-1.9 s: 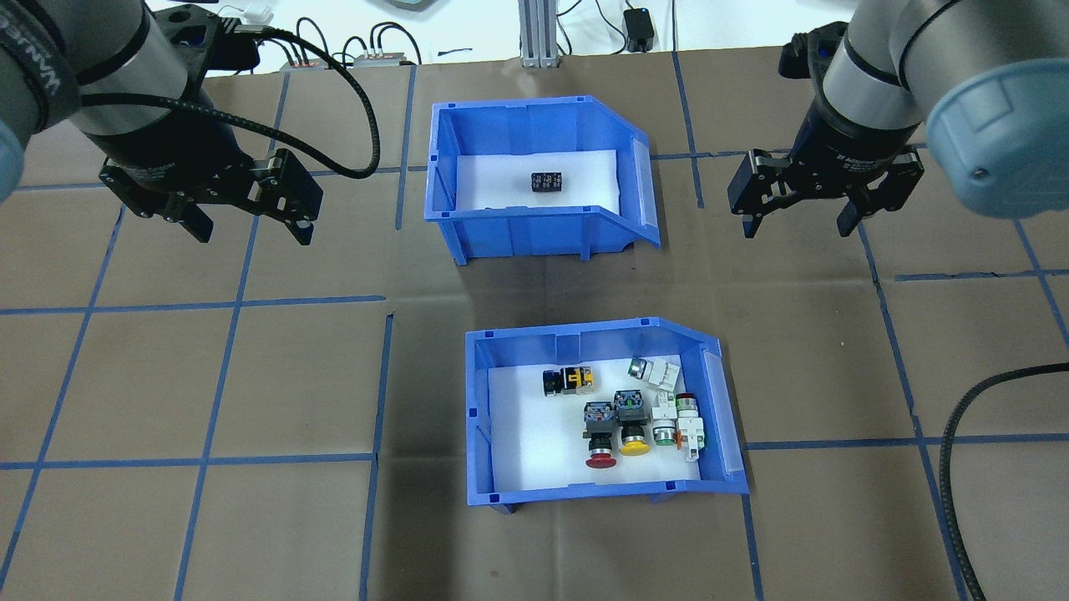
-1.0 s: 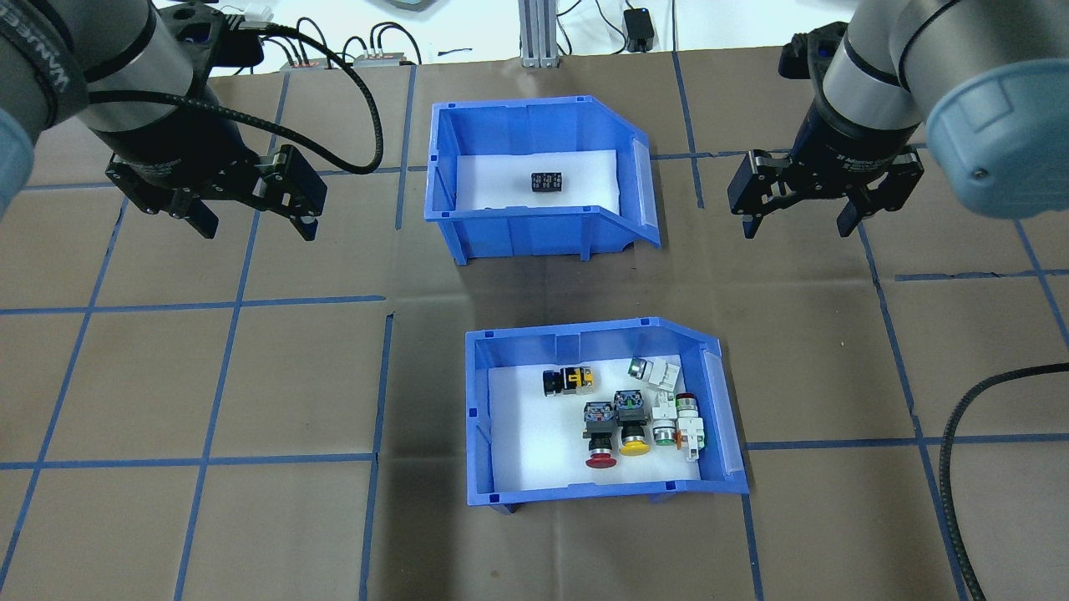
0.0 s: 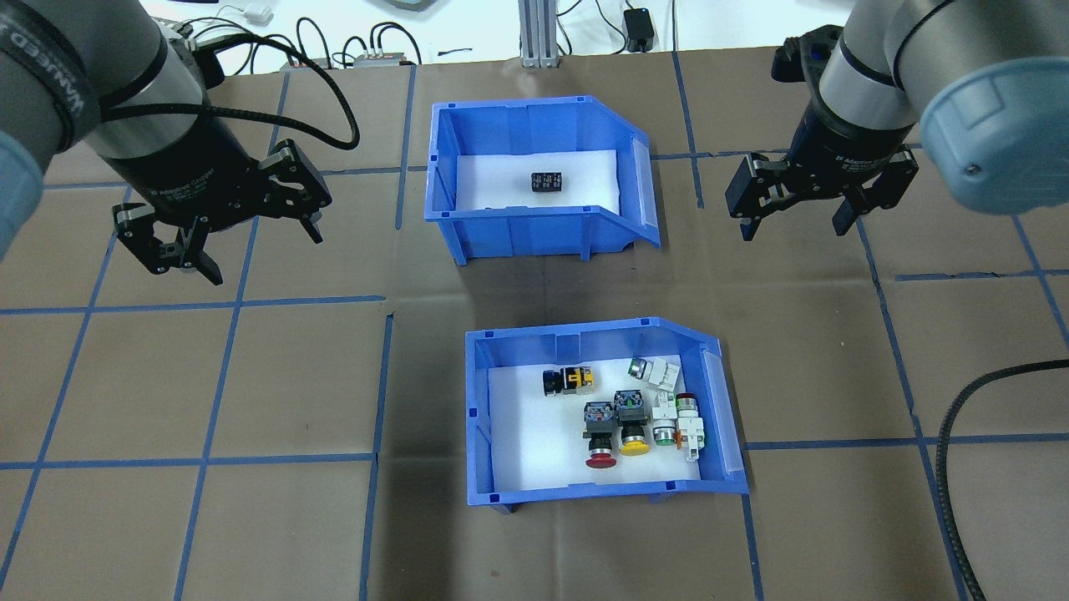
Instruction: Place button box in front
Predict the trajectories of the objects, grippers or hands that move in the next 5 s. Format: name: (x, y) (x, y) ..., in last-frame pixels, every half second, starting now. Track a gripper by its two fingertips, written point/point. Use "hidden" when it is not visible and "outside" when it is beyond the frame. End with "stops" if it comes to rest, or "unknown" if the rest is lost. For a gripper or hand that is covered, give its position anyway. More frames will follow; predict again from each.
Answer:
blue bin with push buttons: (601, 412) (601, 412) (601, 412) (601, 412) (601, 412) (601, 412) (601, 412) (601, 412) (601, 412) (601, 412) (581, 391)
blue bin with black capacitors: (541, 179) (541, 179) (541, 179) (541, 179) (541, 179) (541, 179) (541, 179) (541, 179) (541, 177) (543, 164) (668, 104)
robot's left gripper: (222, 274)/(314, 238) (261, 368)/(329, 296) (350, 422)/(382, 337) (435, 474)/(454, 388) (497, 499)/(506, 415) (553, 509)/(554, 428) (584, 517)/(584, 439) (590, 523)/(590, 460) (589, 517)/(589, 475) (598, 497)/(598, 497) (589, 478)/(589, 478)
robot's right gripper: (749, 233)/(834, 229) (744, 193)/(817, 171) (738, 146)/(785, 103) (700, 135)/(719, 80) (599, 173)/(608, 118) (524, 217)/(527, 162) (512, 243)/(514, 191) (519, 232)/(519, 221) (519, 216)/(519, 215) (541, 191)/(541, 190) (652, 144)/(651, 142)

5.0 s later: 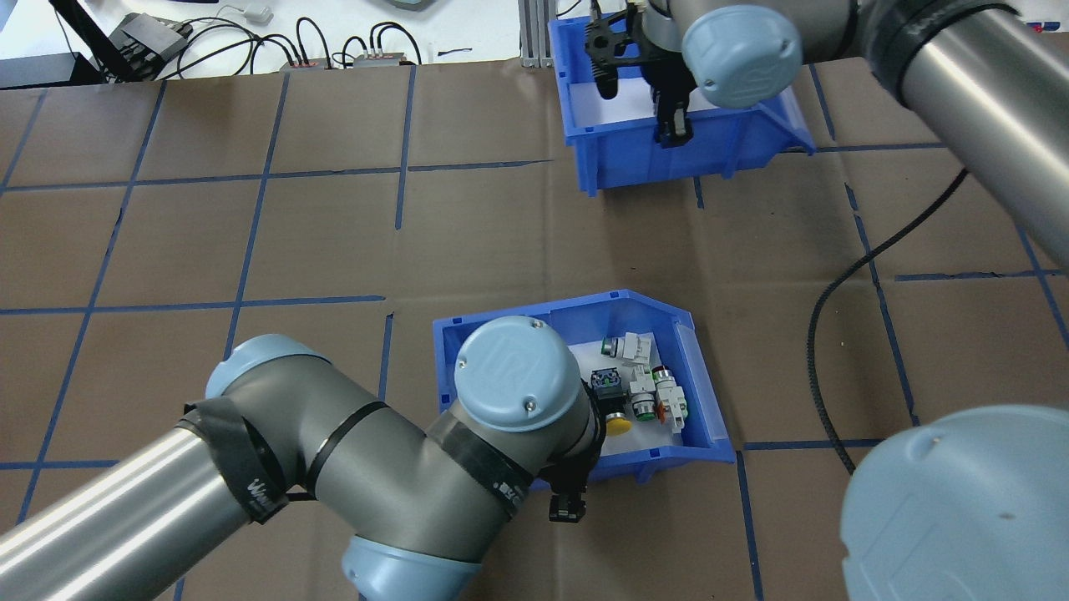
blue bin with push buttons: (580, 389) (516, 317) (512, 216) (551, 144) (593, 141) (597, 162) (588, 165) stops
blue bin with black capacitors: (680, 99) (799, 104) (875, 148) (903, 193) (902, 226) (890, 266) (872, 296) (795, 323) (713, 345) (661, 356) (623, 365)
robot's left gripper: (583, 473)/(583, 473) (500, 395)/(500, 395) (494, 277)/(494, 277) (544, 194)/(544, 193) (584, 202)/(588, 188) (579, 218)/(591, 168) (551, 204)/(570, 146) (423, 187)/(470, 132) (278, 186)/(361, 151) (215, 231)/(310, 218) (210, 234)/(303, 236)
robot's right gripper: (664, 141)/(663, 140) (802, 141)/(801, 140) (887, 201)/(886, 199) (921, 254)/(921, 252) (915, 292)/(914, 290) (902, 338)/(901, 336) (861, 383)/(861, 381) (789, 399)/(788, 396) (710, 418)/(710, 415) (634, 435)/(634, 433) (599, 440)/(599, 437)

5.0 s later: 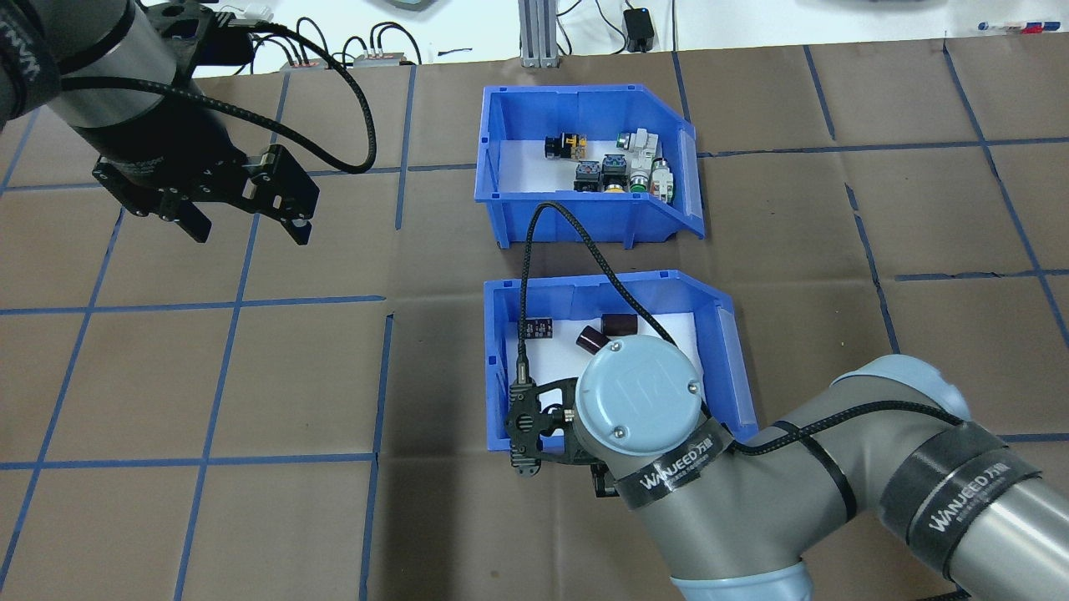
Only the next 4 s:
robot's left gripper: (210, 233)/(303, 236) (208, 217)/(301, 220) (206, 208)/(299, 212) (207, 210)/(300, 212) (209, 213)/(301, 215) (197, 213)/(291, 218) (201, 215)/(294, 219) stops
robot's right gripper: (597, 440)/(597, 438) (595, 480)/(595, 406) (592, 471)/(593, 395) (601, 433)/(607, 354) (681, 326)/(713, 256) (756, 236)/(828, 196) (750, 223)/(837, 216) (736, 232)/(824, 235) (744, 229)/(833, 230)

